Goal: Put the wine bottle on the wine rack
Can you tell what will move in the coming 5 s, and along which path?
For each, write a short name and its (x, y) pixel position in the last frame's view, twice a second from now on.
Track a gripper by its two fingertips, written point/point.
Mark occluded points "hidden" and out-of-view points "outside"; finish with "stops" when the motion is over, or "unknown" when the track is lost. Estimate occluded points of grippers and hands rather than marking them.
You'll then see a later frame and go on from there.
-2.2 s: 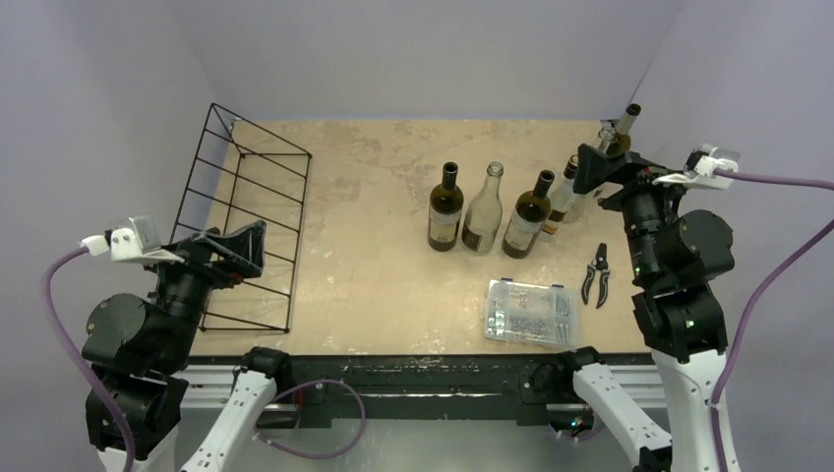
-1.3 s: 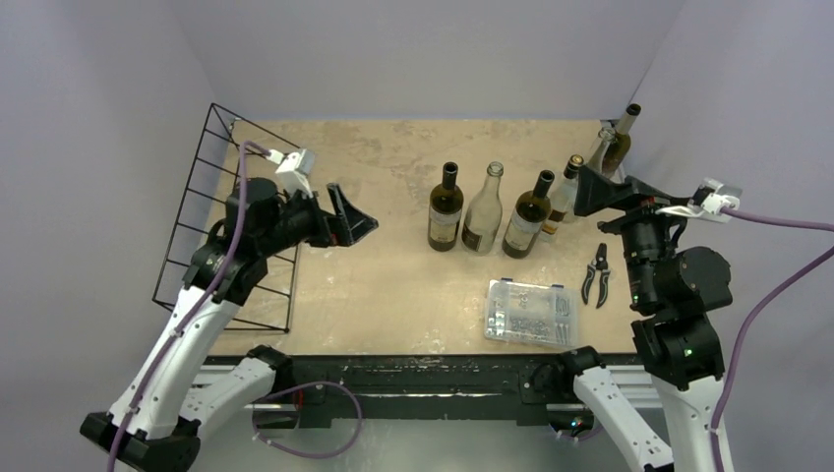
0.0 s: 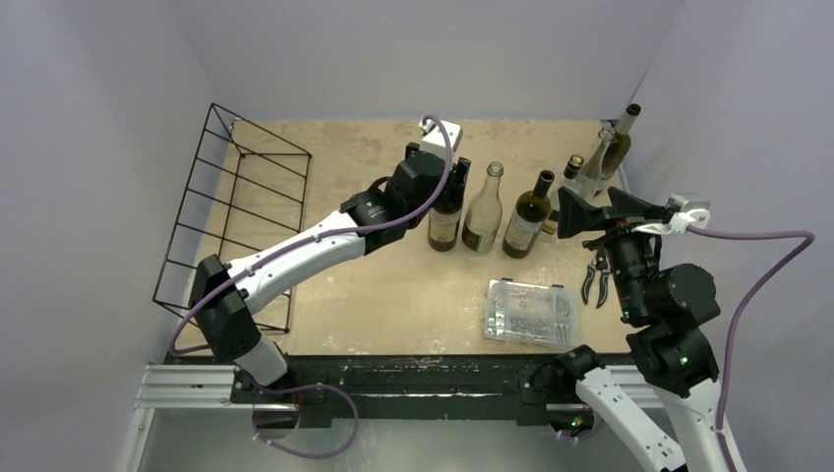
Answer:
dark wine bottle with cream label: (444, 213) (444, 213) (444, 212) (437, 213) (390, 222) (340, 224) (310, 209) (291, 181) (270, 148) (267, 141) (267, 138)
robot's left gripper: (435, 172)/(462, 180) (439, 172)/(460, 178) (444, 178)/(455, 181) (436, 179)/(446, 181) (365, 190)/(375, 188) (302, 194)/(311, 189) (264, 193)/(270, 185) (243, 152)/(248, 143) (225, 130)/(230, 122) (225, 122)/(229, 114) (227, 119)/(231, 110)
robot's right gripper: (563, 187)/(608, 187) (561, 188)/(606, 187) (561, 189)/(606, 188) (559, 189)/(604, 188) (557, 188)/(601, 187) (553, 187)/(598, 186) (549, 186)/(593, 185) (547, 186)/(592, 185) (543, 185)/(587, 183) (538, 183)/(581, 182) (535, 183)/(578, 181)

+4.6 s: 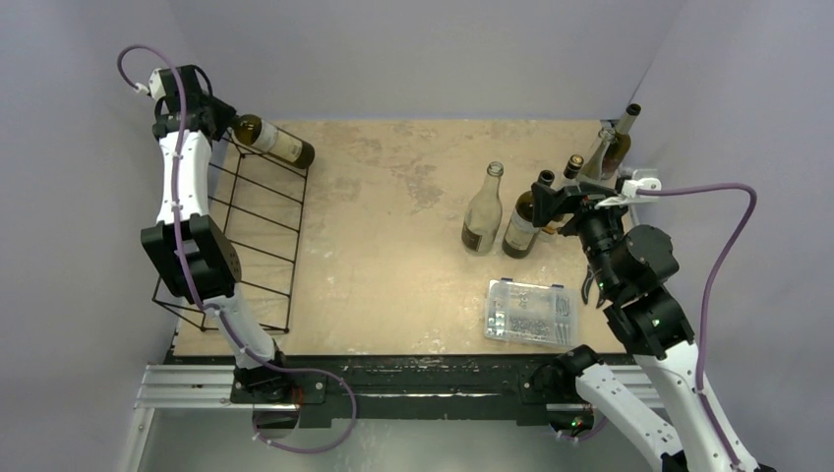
robot's left gripper: (227, 121)/(231, 113) (228, 120)/(232, 112) (230, 124)/(234, 116) (227, 124)/(231, 116) (226, 124)/(230, 116) (224, 127)/(229, 115) (222, 130)/(230, 113) (213, 127)/(226, 95) (263, 169)/(278, 139) (364, 176)/(390, 177) (441, 192)/(467, 214)

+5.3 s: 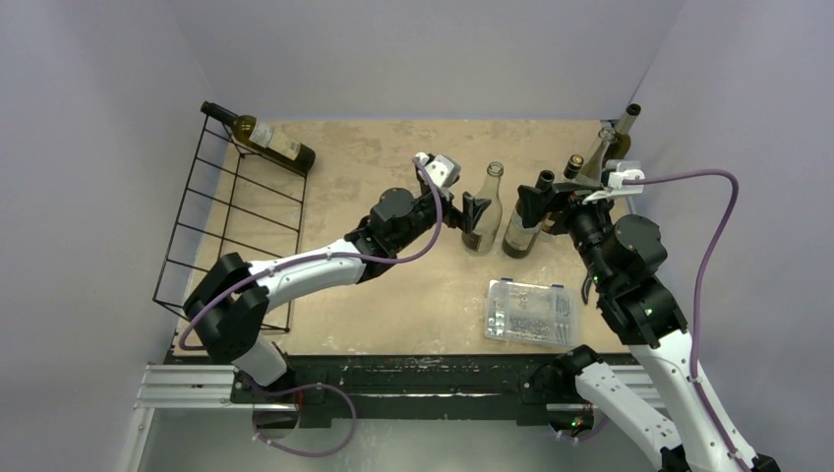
clear glass wine bottle: (483, 214) (483, 214) (483, 214) (483, 213) (478, 212) (445, 220) (389, 231) (308, 241) (291, 215) (279, 181) (269, 157)
robot's left gripper: (461, 178)/(490, 199) (480, 166)/(507, 184) (489, 173)/(504, 183) (492, 173)/(500, 179) (482, 170)/(492, 174) (446, 173)/(456, 174) (373, 191)/(383, 190) (278, 202)/(289, 198) (248, 186)/(257, 179) (236, 167)/(242, 158) (224, 132)/(230, 123)

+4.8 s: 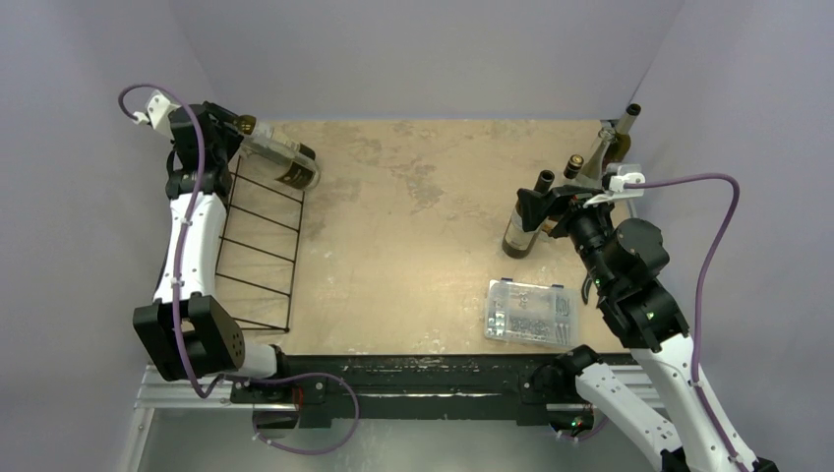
robot's left gripper: (225, 137)/(230, 128) (225, 133)/(231, 124) (227, 142)/(233, 133) (224, 145)/(229, 136) (220, 146)/(230, 127) (222, 152)/(234, 129) (285, 143)/(302, 126) (349, 153)/(372, 151) (406, 177)/(430, 190) (440, 192)/(463, 206) (478, 186)/(504, 203)
robot's right gripper: (522, 189)/(563, 185) (521, 190)/(561, 186) (520, 190)/(561, 186) (519, 190)/(560, 186) (519, 190)/(560, 186) (516, 190)/(556, 186) (510, 192)/(550, 189) (520, 196)/(562, 198) (535, 202)/(576, 206) (546, 211)/(586, 213) (558, 218)/(597, 221)

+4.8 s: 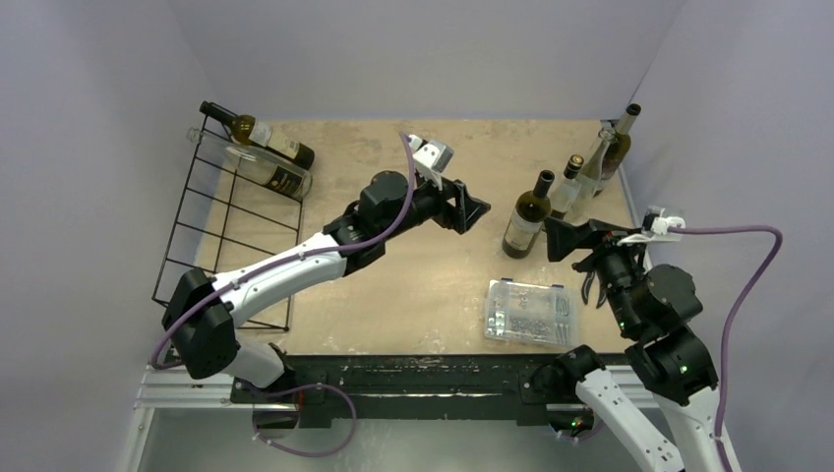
dark wine bottle with white label: (528, 219) (528, 219) (528, 219) (528, 219) (528, 219) (524, 218) (482, 221) (414, 214) (347, 207) (306, 187) (274, 173)
robot's left gripper: (466, 189)/(489, 205) (508, 179)/(538, 200) (522, 174)/(555, 197) (529, 174)/(554, 189) (535, 172)/(555, 184) (540, 175)/(548, 180) (502, 174)/(511, 179) (420, 150)/(430, 152) (320, 152)/(330, 149) (258, 138)/(266, 132) (219, 137)/(226, 129)
robot's right gripper: (549, 217)/(589, 219) (587, 217)/(626, 226) (577, 221)/(620, 229) (579, 222)/(622, 229) (576, 220)/(620, 227) (574, 219)/(618, 226) (569, 218)/(613, 224) (554, 213)/(597, 219) (529, 214)/(570, 220) (526, 213)/(566, 218) (510, 209)/(549, 213)

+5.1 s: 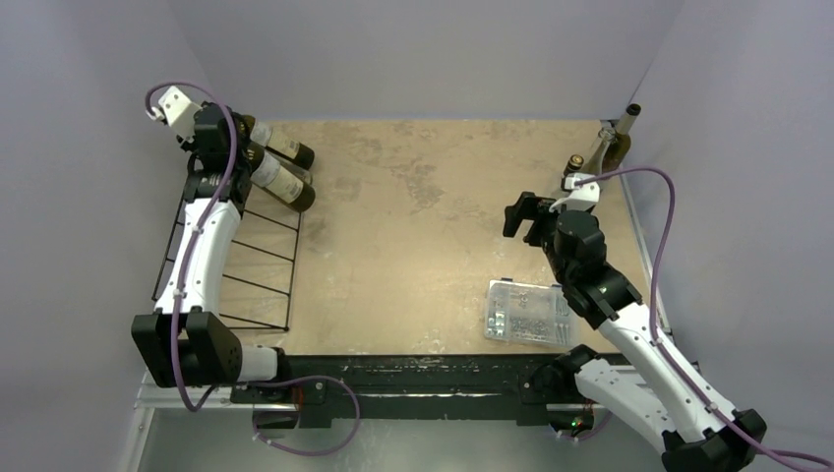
dark wine bottle with white label: (271, 173) (267, 180) (265, 187) (263, 190) (260, 193) (256, 194) stops
robot's left gripper: (218, 140)/(225, 132) (215, 149)/(221, 142) (215, 161)/(220, 153) (212, 171)/(217, 162) (207, 176)/(211, 167) (202, 180)/(206, 171) (206, 191)/(214, 171) (202, 192)/(217, 156) (200, 190)/(217, 150) (292, 205)/(317, 183) (317, 190)/(348, 186)
robot's right gripper: (509, 206)/(548, 211) (502, 203)/(541, 207) (498, 204)/(536, 207) (496, 205)/(533, 208) (494, 206)/(531, 209) (493, 206)/(531, 209) (493, 206)/(531, 209) (494, 208)/(531, 210) (494, 207)/(532, 207) (505, 213)/(544, 216) (548, 170)/(589, 183)

